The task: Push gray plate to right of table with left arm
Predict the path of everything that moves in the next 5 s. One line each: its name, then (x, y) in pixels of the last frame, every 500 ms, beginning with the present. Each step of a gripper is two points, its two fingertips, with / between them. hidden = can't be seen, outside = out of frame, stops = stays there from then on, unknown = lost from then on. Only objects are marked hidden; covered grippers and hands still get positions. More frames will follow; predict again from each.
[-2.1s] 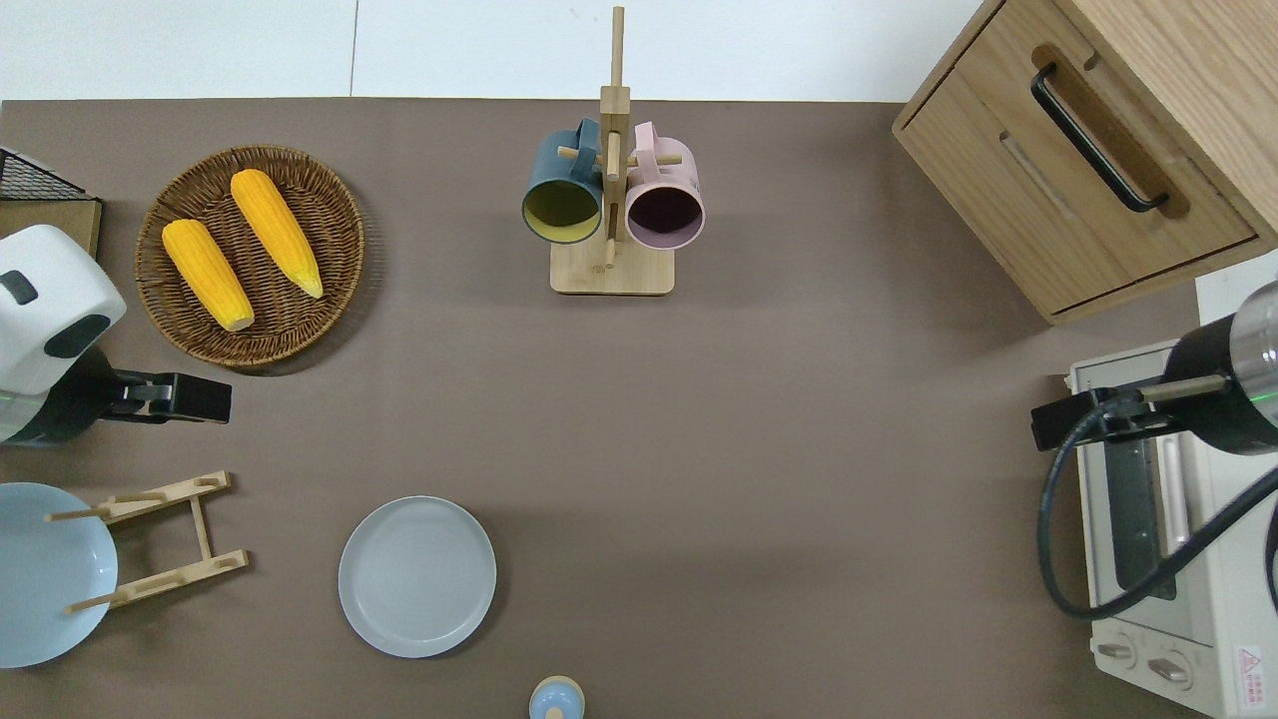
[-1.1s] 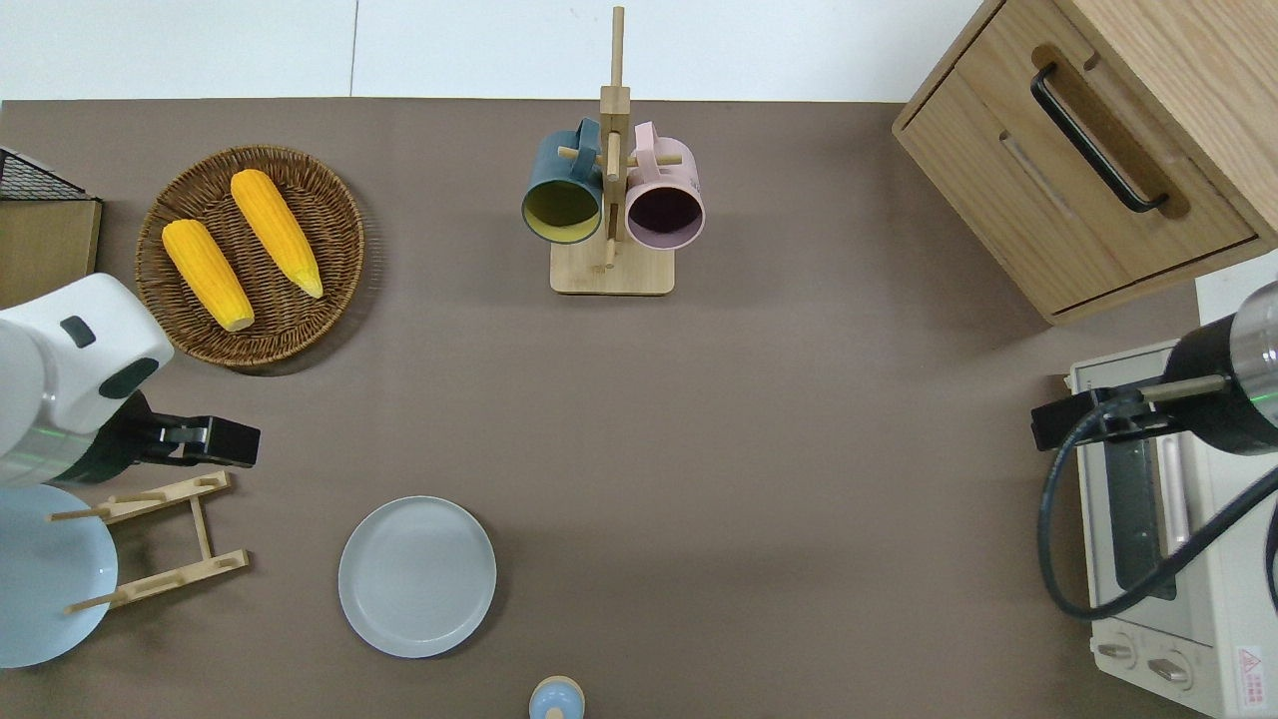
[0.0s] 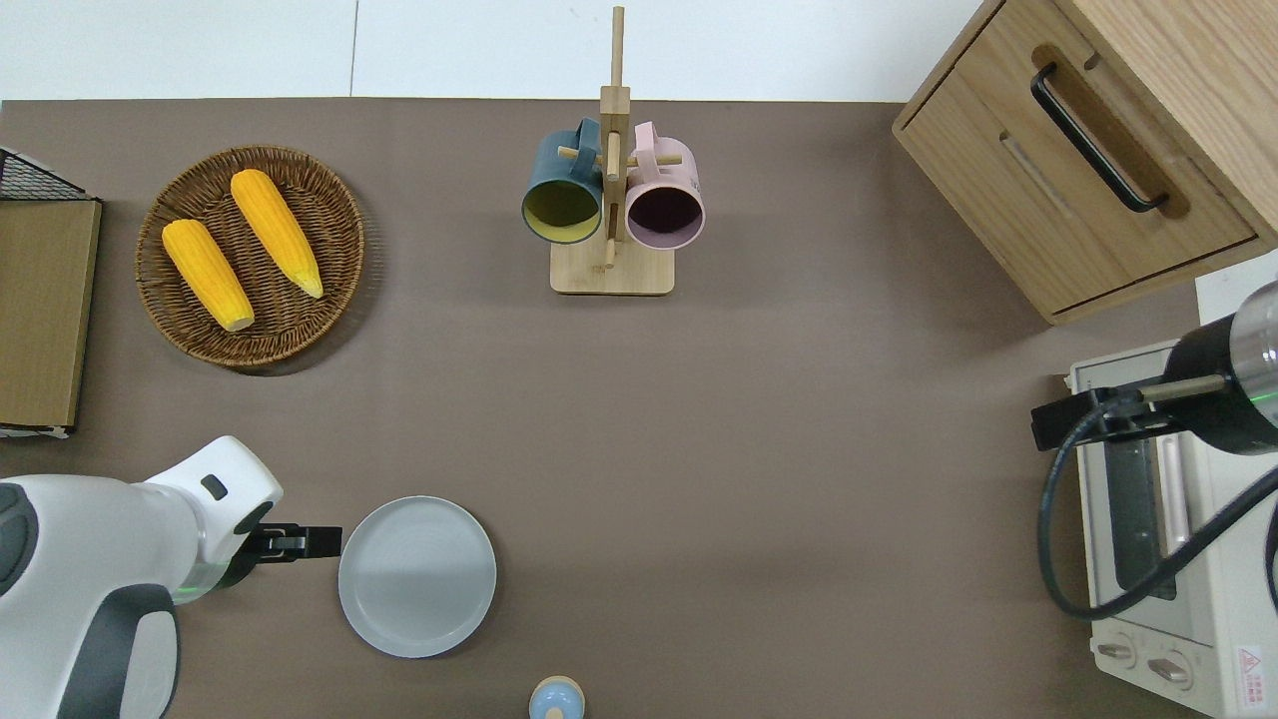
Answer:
gray plate: (417, 577) (417, 577) (417, 577) (417, 577) (413, 573) (415, 573) (445, 561) (482, 546) (519, 531) (586, 524) (642, 520)
robot's left gripper: (327, 544)/(243, 547) (353, 557)/(275, 560) (379, 566)/(306, 567) (387, 566)/(316, 568) (371, 562)/(338, 563) (359, 561)/(343, 562) (363, 561)/(357, 562) (408, 552)/(403, 553) (452, 538)/(447, 539) (518, 533)/(513, 534) (571, 530)/(566, 531)

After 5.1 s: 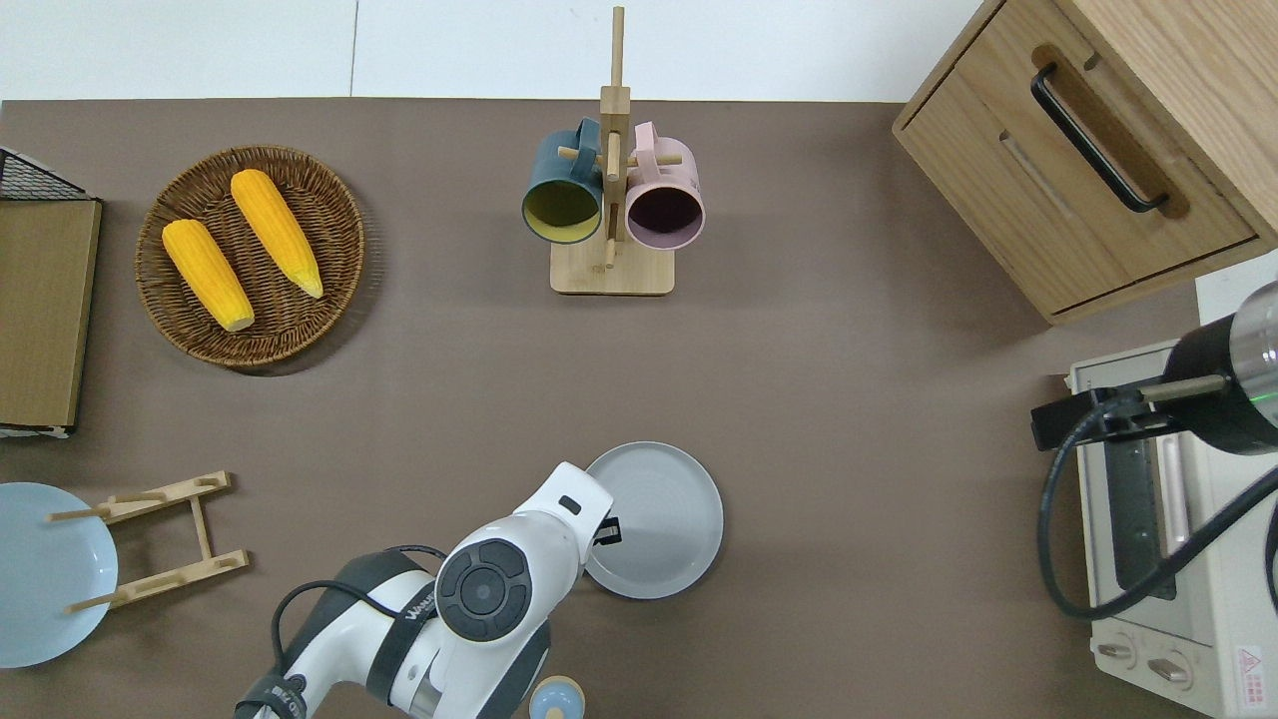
gray plate: (649, 519) (709, 521) (743, 515) (776, 508) (790, 504) stops
robot's left gripper: (577, 530)/(572, 531) (635, 532)/(631, 533) (680, 530)/(676, 531) (708, 522)/(704, 523) (720, 519)/(717, 520) (732, 517)/(712, 521) (758, 510)/(690, 524) (749, 504)/(681, 520) (728, 491)/(658, 505) (655, 472)/(579, 484) (537, 458)/(454, 466)

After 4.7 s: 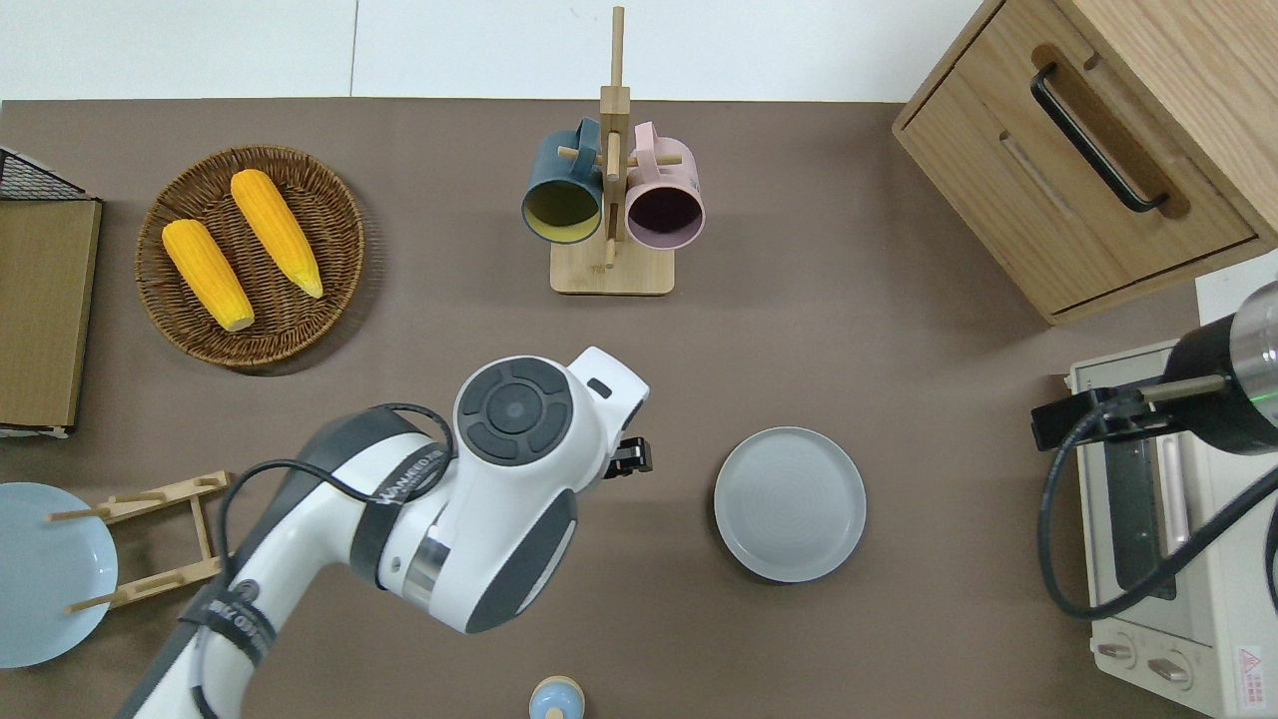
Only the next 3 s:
robot's left gripper: (621, 468)/(542, 479) (503, 455)/(418, 463) (378, 448)/(286, 454) (291, 469)/(192, 473) (209, 487)/(105, 496) (174, 484)/(68, 492) (158, 471)/(47, 475)

